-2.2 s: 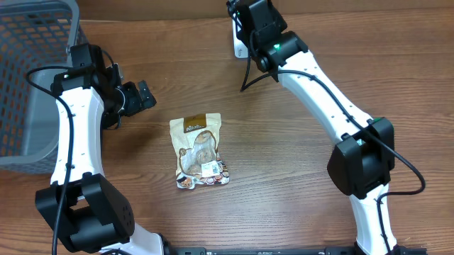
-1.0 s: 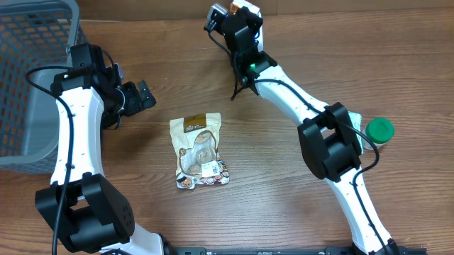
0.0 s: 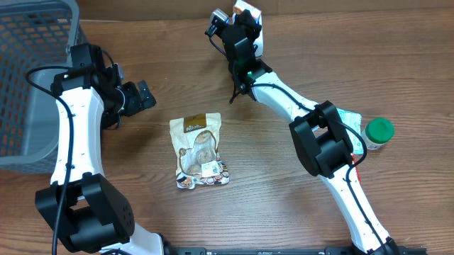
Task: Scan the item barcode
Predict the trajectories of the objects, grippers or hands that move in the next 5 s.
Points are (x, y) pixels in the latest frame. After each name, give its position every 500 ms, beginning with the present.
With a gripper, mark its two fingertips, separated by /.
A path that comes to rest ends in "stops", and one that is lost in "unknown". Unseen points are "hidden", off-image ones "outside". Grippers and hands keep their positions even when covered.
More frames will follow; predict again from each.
beige snack pouch: (199, 151) (199, 151) (199, 151) (199, 151) (199, 151) (199, 151) (199, 151) (199, 151) (205, 149) (215, 146) (231, 145)
small orange packet: (247, 11) hidden hidden (324, 101) (332, 124) (340, 133) (335, 134) (327, 133) (323, 132) stops
robot's right gripper: (247, 18)/(247, 18) outside (314, 45)/(314, 45) (337, 92)/(337, 92) (340, 129)/(340, 129) (344, 129)/(365, 131) (287, 113)/(309, 114) (200, 139)/(226, 130) (192, 155)/(217, 143) (223, 150)/(255, 146) (236, 149)/(269, 149)

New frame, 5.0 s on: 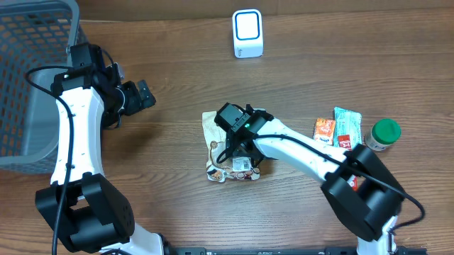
robot's left gripper: (123, 115)/(153, 100) (146, 111)/(156, 105) (210, 141)/(210, 141) (211, 149)/(213, 148) (202, 151)/(210, 150) (185, 143)/(216, 140) (193, 156)/(222, 154) (201, 156)/(226, 154) (206, 159)/(229, 156) stops
robot's right gripper: (236, 149)/(269, 149) (247, 140)/(282, 143) (279, 139)/(283, 140) (261, 163)/(264, 164) (256, 172)/(257, 172) (243, 140)/(258, 141) (239, 128)/(253, 129) (239, 126)/(253, 126) (234, 134)/(247, 135) (234, 139)/(247, 140) (233, 139)/(246, 140)

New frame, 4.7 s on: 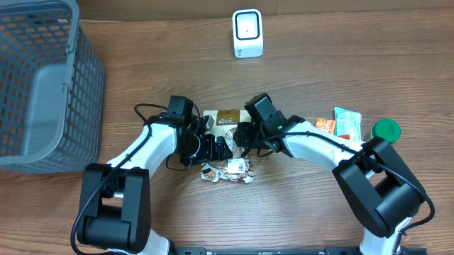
robot's left gripper: (208, 160)/(230, 157) (210, 157)/(230, 153) (213, 159)/(227, 156) (212, 160)/(228, 156) (208, 165)/(228, 160) (217, 168)/(233, 165) (225, 166)/(228, 166) (218, 166)/(218, 166) (208, 158)/(222, 159) (199, 170)/(223, 169) (204, 174)/(221, 173)
robot's right gripper: (234, 139)/(246, 140) (233, 139)/(246, 140) (233, 139)/(246, 140) (233, 139)/(246, 140) (233, 139)/(246, 140) (233, 140)/(246, 140) (230, 143)/(244, 144) (235, 144)/(251, 148) (249, 140)/(265, 147) (228, 160)/(245, 166) (226, 161)/(244, 167)

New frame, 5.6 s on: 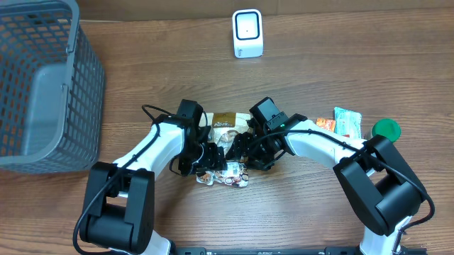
beige snack pouch: (225, 149) (224, 149) (223, 148) (226, 156) (235, 148) (239, 144) (248, 143) (242, 147) (233, 150) (229, 151) (228, 152)
robot's left gripper: (203, 171)/(224, 168) (204, 166)/(219, 163) (214, 163)/(216, 163) (216, 164)/(217, 164) (227, 155)/(227, 155) (229, 155)/(229, 155) (230, 154)/(230, 154) (212, 154)/(228, 153) (205, 172)/(224, 169) (211, 167)/(224, 164) (218, 167)/(222, 166)
robot's right gripper: (226, 160)/(244, 166) (226, 160)/(244, 166) (226, 160)/(244, 167) (234, 152)/(251, 158) (234, 140)/(246, 147) (231, 136)/(242, 141) (248, 118)/(260, 124) (253, 146)/(268, 153) (229, 158)/(246, 167) (229, 157)/(246, 167) (230, 156)/(251, 167)

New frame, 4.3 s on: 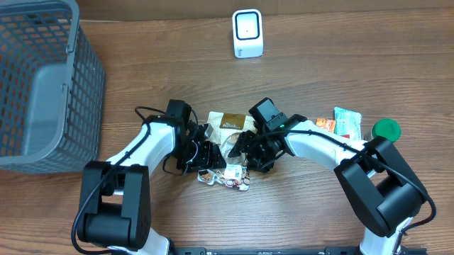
beige snack pouch: (228, 150) (229, 151) (224, 152) (229, 150) (239, 152) (242, 153) (238, 152) (237, 151) (236, 150) (232, 149) (231, 150)
robot's left gripper: (207, 169)/(224, 167) (216, 168)/(222, 166) (214, 168)/(218, 168) (214, 155)/(218, 155) (217, 145)/(224, 146) (209, 152)/(227, 152) (213, 162)/(232, 163) (216, 163)/(232, 163) (220, 164)/(232, 163) (220, 165)/(235, 163) (222, 166)/(230, 165)
robot's right gripper: (229, 157)/(246, 167) (228, 157)/(248, 167) (238, 142)/(265, 151) (253, 130)/(275, 139) (259, 131)/(279, 140) (251, 148)/(272, 154) (248, 152)/(260, 157) (245, 153)/(257, 158) (239, 155)/(251, 160) (240, 160)/(242, 161) (238, 159)/(238, 159)

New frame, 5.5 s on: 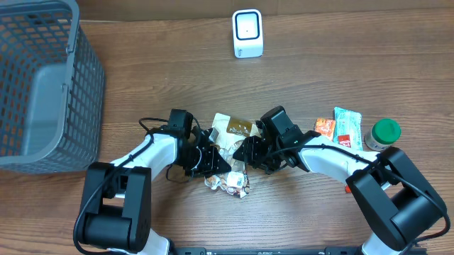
beige snack pouch: (231, 154) (231, 146) (235, 142) (235, 141) (235, 140) (236, 140) (246, 149) (253, 156) (252, 158) stops
robot's left gripper: (223, 172)/(226, 171) (220, 161)/(222, 161) (226, 156)/(228, 156) (229, 155)/(231, 155) (230, 155)/(231, 155) (230, 155)/(231, 155) (232, 163)/(234, 163) (241, 171)/(242, 171) stops
robot's right gripper: (234, 158)/(247, 163) (248, 143)/(264, 152) (243, 138)/(247, 140) (238, 141)/(242, 141) (235, 135)/(246, 133) (242, 126)/(251, 120) (283, 109)/(278, 100) (273, 109)/(280, 102) (274, 136)/(282, 121) (265, 160)/(268, 140) (261, 170)/(258, 149)

